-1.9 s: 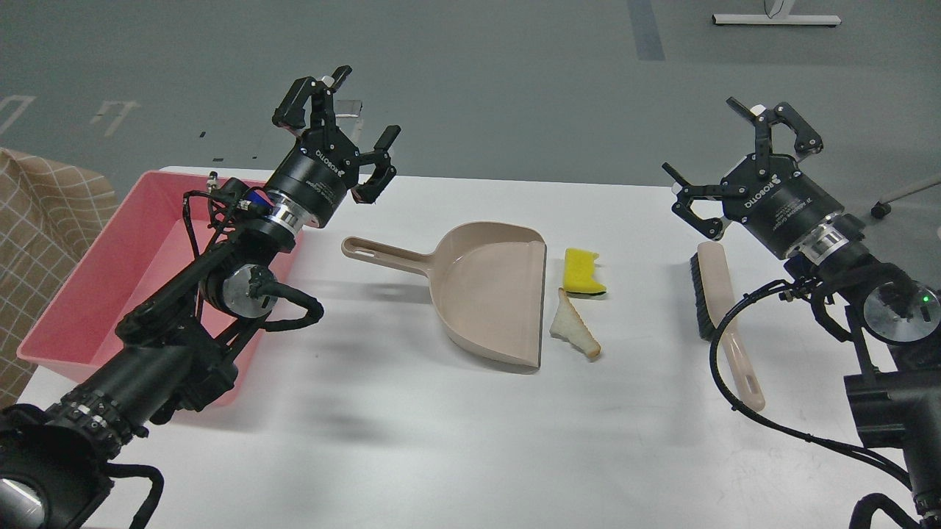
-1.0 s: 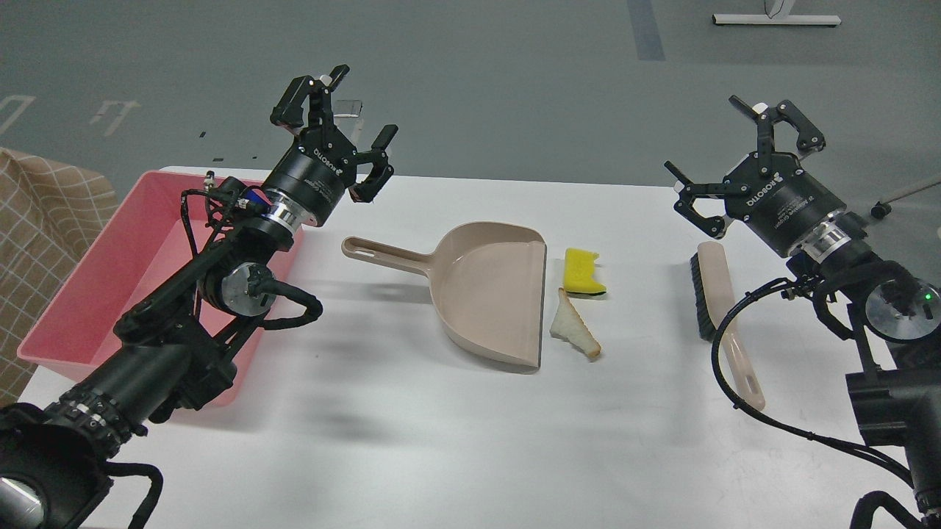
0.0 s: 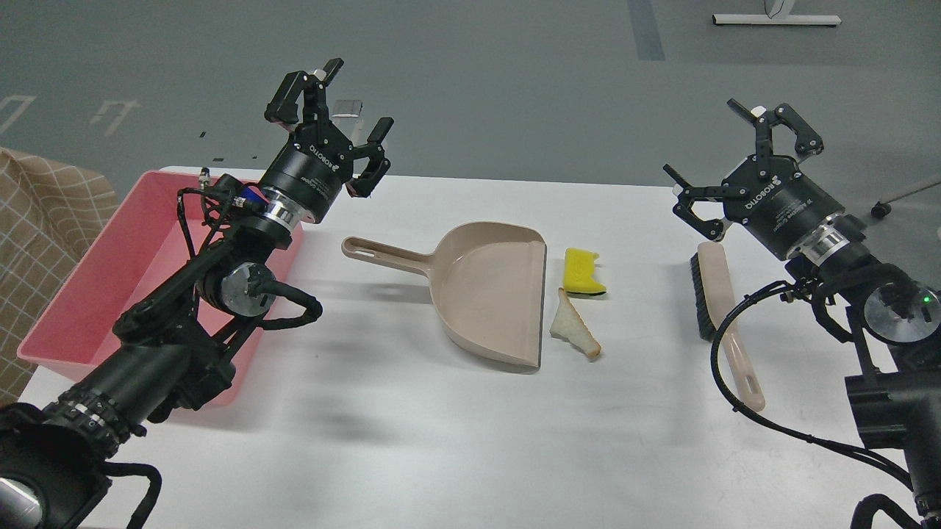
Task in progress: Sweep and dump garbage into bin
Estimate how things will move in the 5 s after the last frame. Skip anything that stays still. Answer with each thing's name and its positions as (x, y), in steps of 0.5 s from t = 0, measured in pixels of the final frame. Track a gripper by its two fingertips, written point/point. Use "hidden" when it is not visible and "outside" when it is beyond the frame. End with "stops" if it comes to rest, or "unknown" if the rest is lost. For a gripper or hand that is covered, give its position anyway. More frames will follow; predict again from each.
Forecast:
robot's left gripper: (342, 61)/(390, 115) (347, 56)/(389, 111) (395, 84)/(408, 136) (440, 180)/(428, 216) (447, 233)/(428, 264) (431, 250)/(410, 280) (408, 248)/(385, 278) (413, 248)/(389, 278) (400, 245)/(377, 274) (395, 234)/(376, 260) (392, 238)/(379, 257)

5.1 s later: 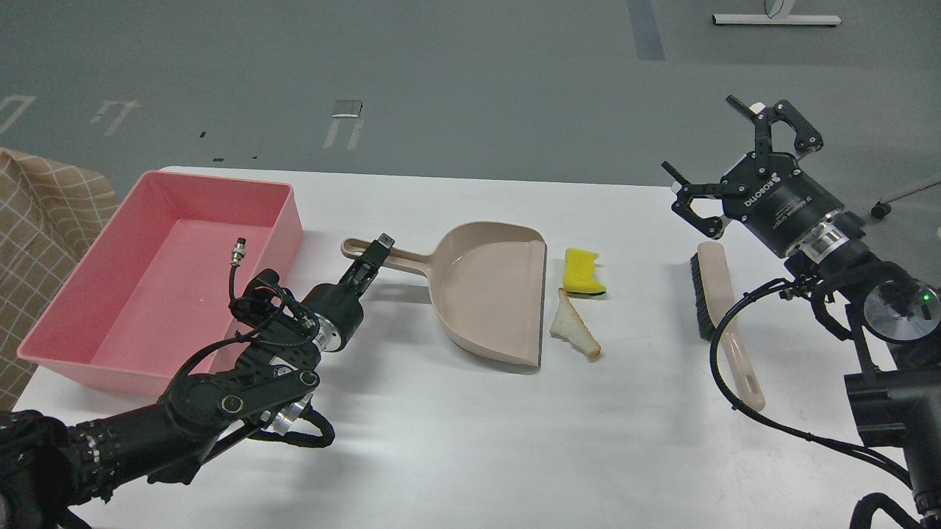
robot's left gripper: (391, 240)/(381, 255) (390, 245)/(390, 245) (404, 232)/(404, 232) (404, 226)/(404, 226) (411, 229)/(411, 229) (412, 227)/(412, 227) (412, 221)/(412, 221) stops
robot's right gripper: (731, 99)/(670, 158) (732, 98)/(671, 158) (732, 102)/(671, 161) (734, 101)/(673, 160) (728, 119)/(681, 183) (702, 145)/(696, 209) (698, 184)/(721, 229) (707, 222)/(751, 242) (719, 312)/(765, 324) (724, 329)/(766, 340) (717, 337)/(758, 348)

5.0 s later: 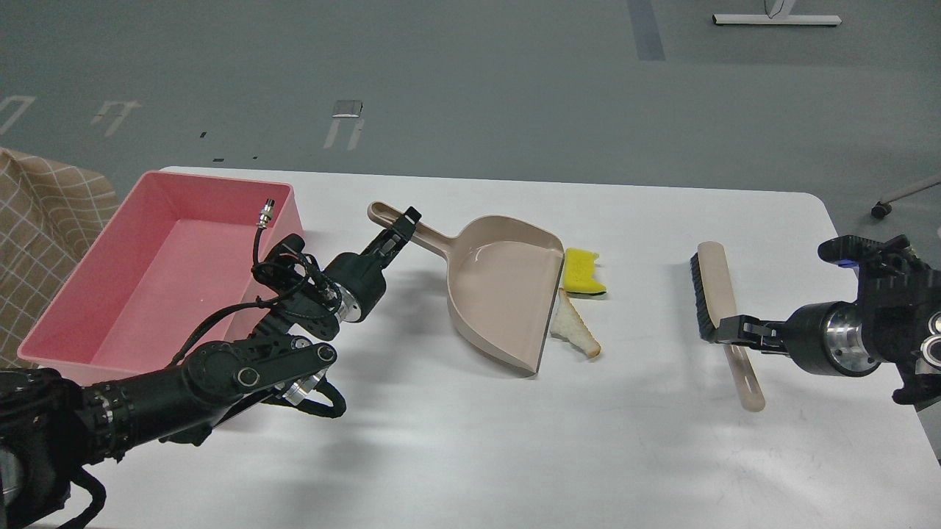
beige hand brush: (722, 314) (721, 314) (718, 314) (704, 309) (676, 315) (641, 326) (610, 329) (574, 325) (548, 313) (563, 294) (578, 276)
yellow sponge piece: (584, 272) (584, 272) (584, 272) (584, 272) (584, 272) (579, 269) (566, 265) (535, 259) (510, 251) (519, 247) (535, 247)
triangular bread piece: (573, 326) (573, 326) (573, 326) (573, 326) (573, 326) (573, 326) (572, 329) (522, 317) (505, 315) stops
robot's right gripper: (717, 337)/(758, 348) (701, 344)/(739, 354) (705, 351)/(732, 357) (712, 350)/(715, 351) (686, 357)/(687, 357) (655, 366)/(655, 366) (617, 374)/(618, 374) (578, 370)/(578, 370) (550, 358)/(550, 358) (566, 340)/(567, 340) (582, 326)/(583, 326)

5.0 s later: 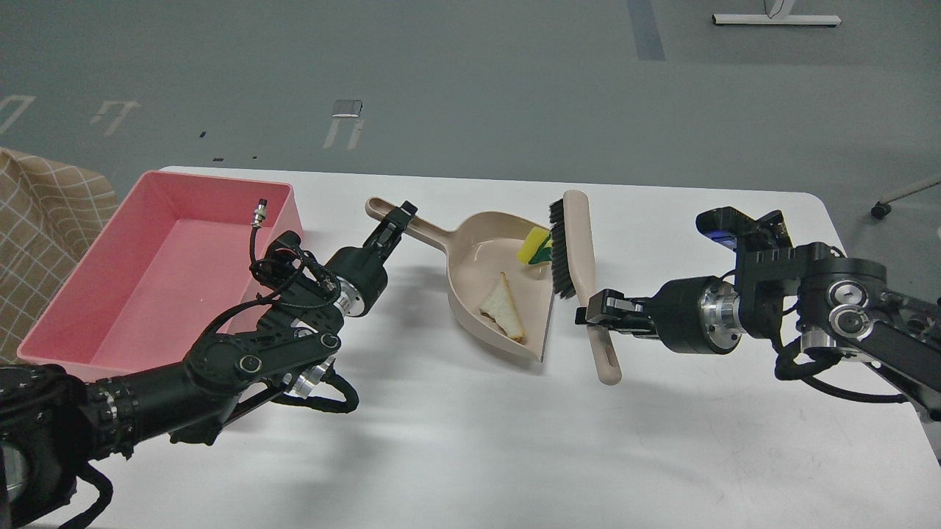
beige dustpan: (488, 276) (491, 266) (495, 261) (497, 247) (496, 243) (496, 241) (493, 230) (451, 190) (400, 156) (349, 130) (282, 123)
beige hand brush: (579, 275) (579, 253) (557, 240) (540, 231) (543, 235) (547, 218) (576, 181) (624, 160) (670, 145) (676, 151) (665, 169)
yellow sponge piece: (537, 247) (543, 225) (516, 213) (501, 204) (513, 203) (508, 227) (507, 219) (466, 178) (419, 142) (369, 114) (308, 107)
triangular bread piece: (503, 307) (507, 298) (513, 292) (518, 281) (516, 274) (515, 272) (513, 259) (476, 219) (429, 184) (380, 160) (315, 157)
robot's left gripper: (412, 211)/(412, 211) (413, 202)/(413, 202) (417, 201)/(417, 201) (414, 194)/(414, 194) (411, 191)/(411, 191) (412, 191)/(412, 191) (406, 182)/(406, 182) (366, 153)/(366, 153) (305, 118)/(305, 118) (235, 88)/(235, 88) (157, 73)/(157, 73)
robot's right gripper: (583, 322)/(584, 322) (582, 300)/(583, 300) (573, 285)/(574, 285) (546, 282)/(547, 282) (549, 278)/(550, 279) (553, 273)/(553, 274) (577, 230)/(578, 230) (615, 210)/(616, 211) (662, 180)/(663, 181) (649, 182)/(649, 183) (646, 200)/(646, 201)

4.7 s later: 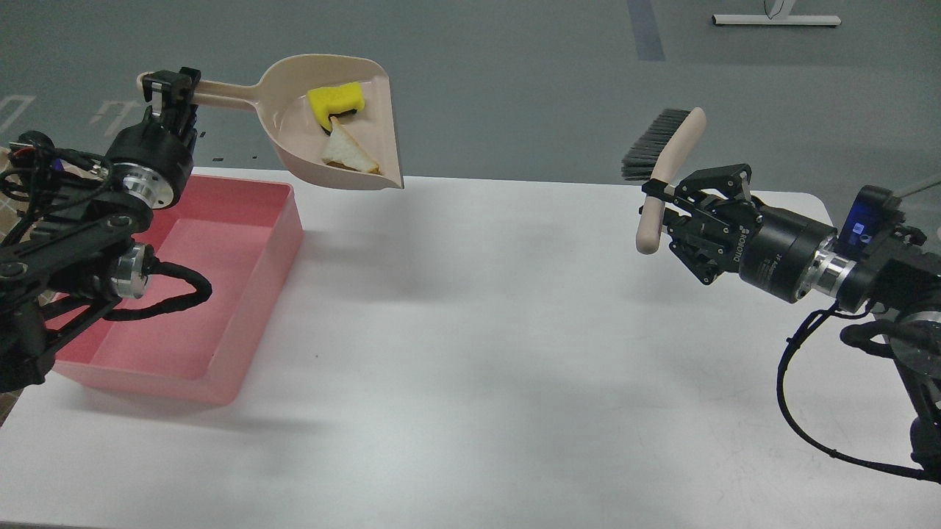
beige dustpan: (315, 118) (250, 129) (195, 147) (154, 172) (114, 196) (105, 195) (94, 183) (137, 129) (264, 117) (368, 152) (439, 198)
beige hand brush: (663, 166) (666, 172) (669, 177) (667, 178) (666, 179) (666, 180) (665, 181) (665, 181) (664, 180) (678, 191) (702, 208)
yellow sponge piece: (335, 101) (281, 113) (233, 133) (195, 160) (157, 186) (194, 212) (254, 240) stops
triangular bread piece: (347, 150) (283, 164) (227, 187) (182, 212) (137, 238) (164, 246) (215, 248) stops
robot's left gripper: (196, 77)/(196, 77) (115, 67)/(115, 67) (48, 97)/(48, 97) outside outside outside outside outside (133, 22)/(133, 22) (313, 83)/(313, 83) (371, 148)/(371, 148)
robot's right gripper: (646, 193)/(645, 194) (649, 199)/(649, 200) (651, 204)/(650, 205) (651, 203)/(651, 204) (649, 203)/(649, 204) (649, 204)/(649, 205) (648, 205)/(648, 206) (647, 206)/(647, 207) (647, 203)/(647, 205) (645, 206)/(645, 207) (676, 226)/(677, 227)

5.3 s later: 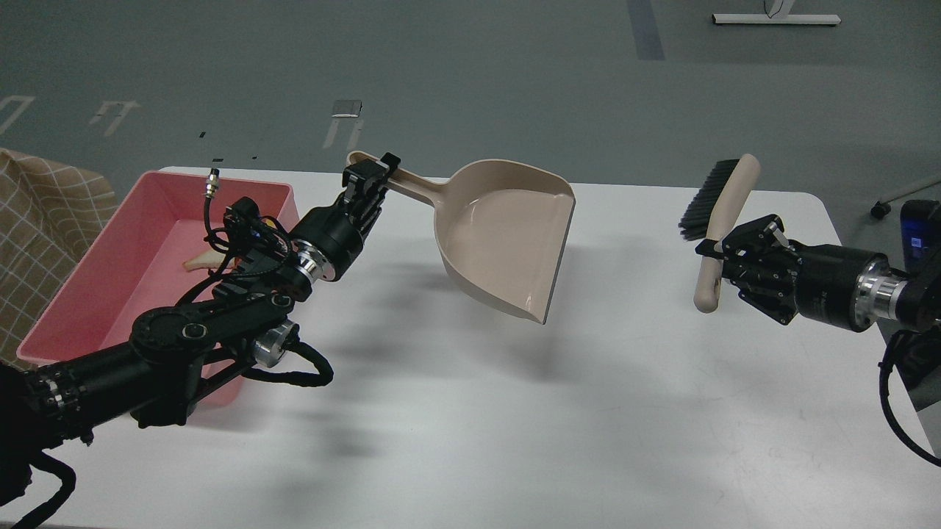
beige dustpan: (488, 231) (494, 252) (490, 264) (491, 272) (487, 275) stops
beige hand brush: (719, 220) (705, 261) (696, 276) (691, 282) (688, 290) (685, 302) stops
robot's left gripper: (400, 166)/(400, 166) (404, 187)/(404, 187) (406, 201)/(406, 201) (403, 215)/(403, 215) (403, 217)/(403, 217) (399, 196)/(392, 237) (403, 201)/(396, 242) (396, 213)/(390, 254) (383, 222)/(382, 265) (376, 117)/(380, 167) (367, 6)/(371, 64)
robot's right gripper: (703, 255)/(703, 256) (692, 308)/(693, 309) (687, 311)/(690, 313) (681, 322)/(686, 326) (671, 317)/(692, 333) (661, 293)/(704, 328) (660, 274)/(702, 311) (659, 266)/(701, 303) (654, 263)/(696, 299) (660, 168)/(690, 217) (722, 47)/(705, 122)

